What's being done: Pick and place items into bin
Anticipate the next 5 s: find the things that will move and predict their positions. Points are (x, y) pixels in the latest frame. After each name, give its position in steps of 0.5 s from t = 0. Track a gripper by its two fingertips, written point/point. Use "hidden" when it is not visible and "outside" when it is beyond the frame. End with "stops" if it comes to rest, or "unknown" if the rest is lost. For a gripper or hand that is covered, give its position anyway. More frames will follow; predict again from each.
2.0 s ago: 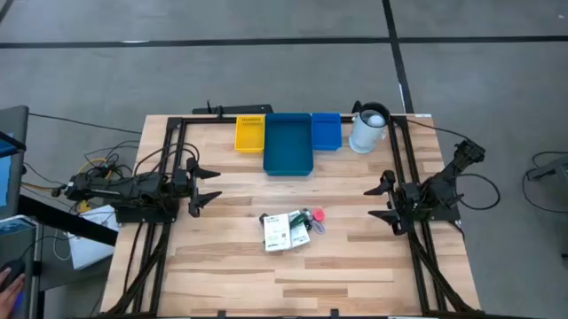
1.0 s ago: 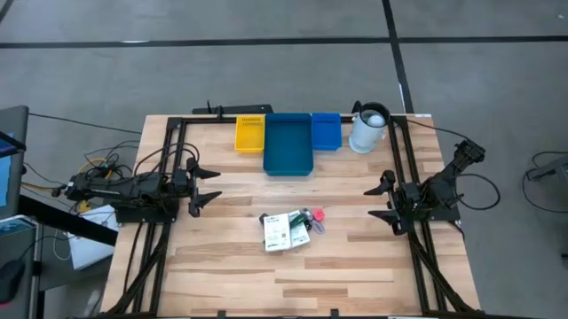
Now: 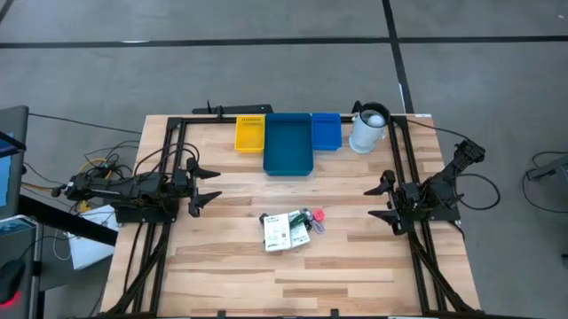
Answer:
robot's left gripper: (221, 176)/(222, 192) (221, 176)/(222, 192) (220, 173)/(222, 190) (188, 162)/(175, 177) (209, 190)/(196, 207) (229, 223)/(226, 243) (228, 243)/(225, 263) (232, 249)/(229, 268) (243, 251)/(241, 271) (250, 250)/(249, 268) (255, 253)/(255, 270)

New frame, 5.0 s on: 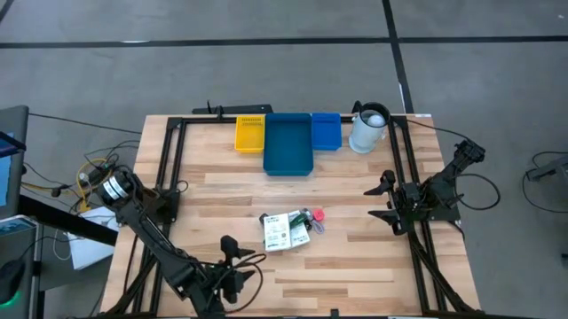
robot's left gripper: (255, 253)/(255, 270) (261, 249)/(262, 263) (264, 250)/(264, 262) (265, 246)/(266, 255) (269, 241)/(269, 250) (270, 239)/(270, 248) stops

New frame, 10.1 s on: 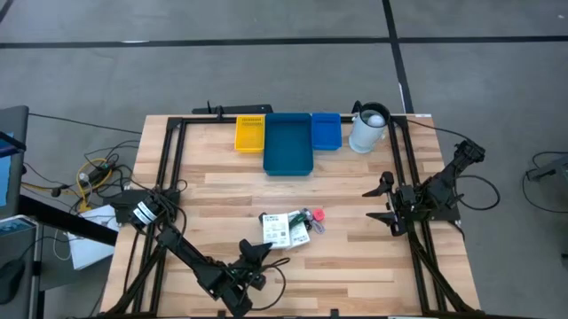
white printed packet: (276, 230) (272, 219) (267, 208) (277, 179) (286, 151) (288, 132) (288, 131) (288, 141) (286, 154) stops
robot's left gripper: (272, 244)/(272, 246) (271, 241)/(272, 242) (264, 223)/(265, 224) (262, 183)/(262, 185) (289, 153)/(289, 156) (284, 130)/(284, 133) (285, 133)/(285, 137) (287, 132)/(287, 137) (287, 129)/(288, 138) (285, 126)/(288, 135) (291, 180)/(288, 190)

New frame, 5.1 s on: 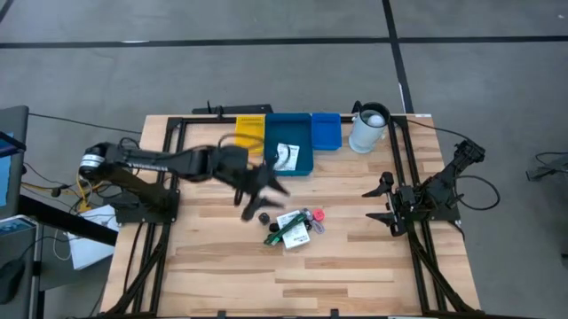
robot's left gripper: (289, 197)/(285, 207) (277, 240)/(273, 250) (284, 249)/(280, 259) (285, 236)/(282, 245) (281, 242)/(279, 251) (254, 245)/(256, 254) (236, 224)/(236, 235) (219, 199)/(219, 210) (216, 193)/(213, 205) (227, 182)/(226, 192) (228, 176)/(229, 187)
robot's right gripper: (366, 214)/(362, 197) (366, 215)/(362, 197) (366, 215)/(362, 197) (366, 215)/(362, 197) (365, 215)/(362, 197) (365, 215)/(362, 197) (365, 215)/(362, 197) (370, 210)/(365, 193) (394, 182)/(386, 166) (381, 150)/(387, 141) (363, 166)/(373, 152)

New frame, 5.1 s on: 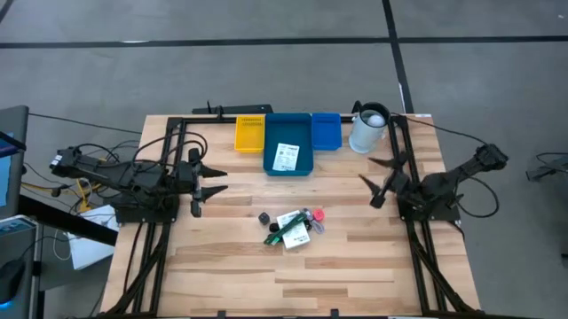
robot's right gripper: (358, 175)/(367, 159) (345, 189)/(353, 174) (336, 205)/(342, 192) (326, 227)/(329, 217) (319, 244)/(322, 234) (320, 253)/(321, 240) (318, 253)/(315, 241) (314, 247)/(311, 235) stops

